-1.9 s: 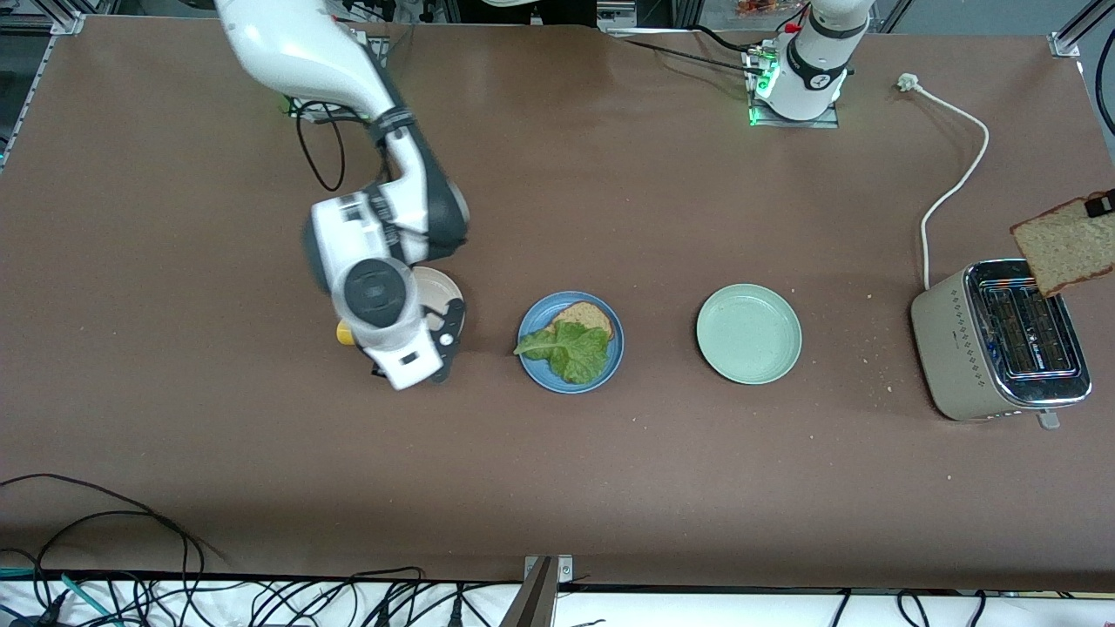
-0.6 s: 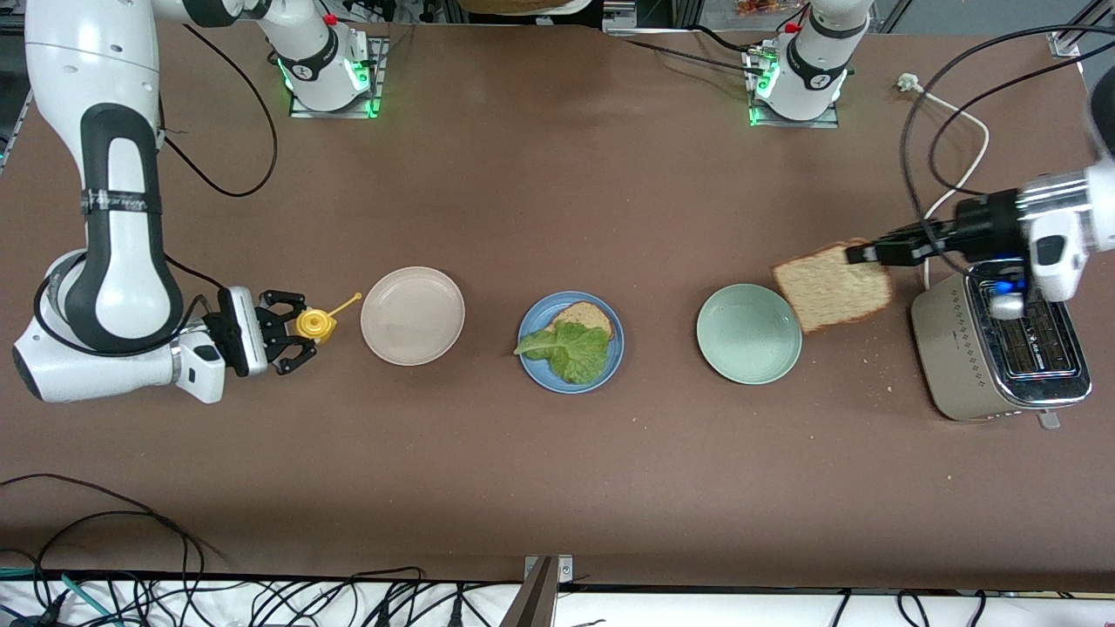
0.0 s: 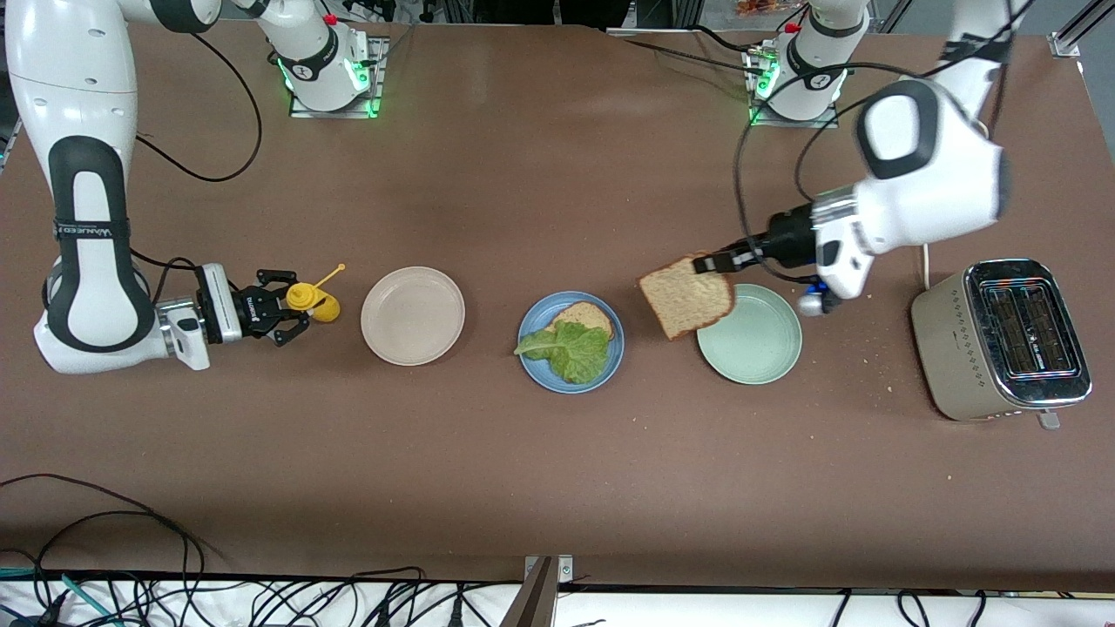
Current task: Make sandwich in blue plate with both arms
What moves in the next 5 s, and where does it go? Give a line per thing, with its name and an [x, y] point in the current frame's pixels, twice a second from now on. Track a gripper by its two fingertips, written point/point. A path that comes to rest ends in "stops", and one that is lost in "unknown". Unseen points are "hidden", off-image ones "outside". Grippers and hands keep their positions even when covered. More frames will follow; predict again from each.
slice of brown bread: [686, 296] [614, 328] [584, 337] [576, 341] stops
robot's left gripper: [693, 269]/[696, 267] [610, 306]/[612, 304] [575, 307]/[577, 305] [571, 312]/[573, 310] [565, 322]/[567, 320] [561, 320]/[563, 318] [568, 324]/[570, 321] [573, 324]/[584, 309] [571, 314]/[588, 289] [576, 307]/[593, 283] [584, 280]/[604, 258]
robot's right gripper: [326, 299]/[324, 294] [334, 303]/[332, 297] [319, 325]/[311, 288] [282, 338]/[277, 291] [235, 344]/[233, 293] [204, 336]/[212, 291] [170, 302]/[205, 273] [155, 254]/[213, 255] [107, 217]/[171, 220] [104, 208]/[168, 218] [109, 215]/[173, 226]

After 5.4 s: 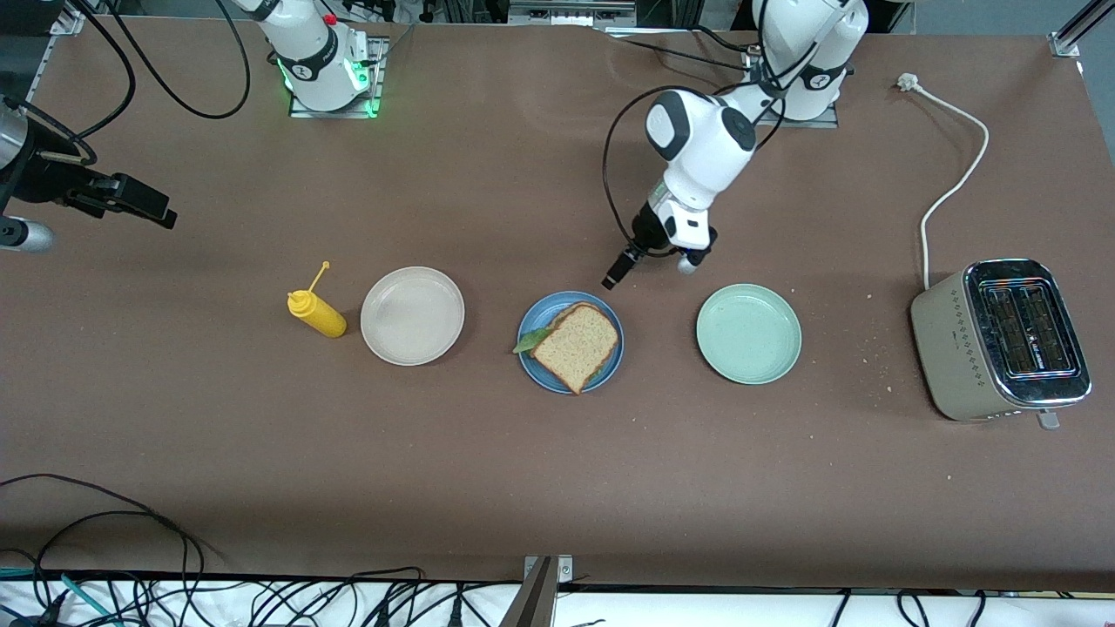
robot's left gripper: [606, 289]/[625, 267] [652, 317]/[674, 298] [682, 320]/[707, 305] [733, 317]/[759, 305] [819, 295]/[856, 285] [917, 269]/[969, 259] [965, 259]/[1027, 250] [967, 259]/[1031, 249] [963, 259]/[1025, 248] [950, 237]/[1012, 226] [931, 229]/[993, 220]

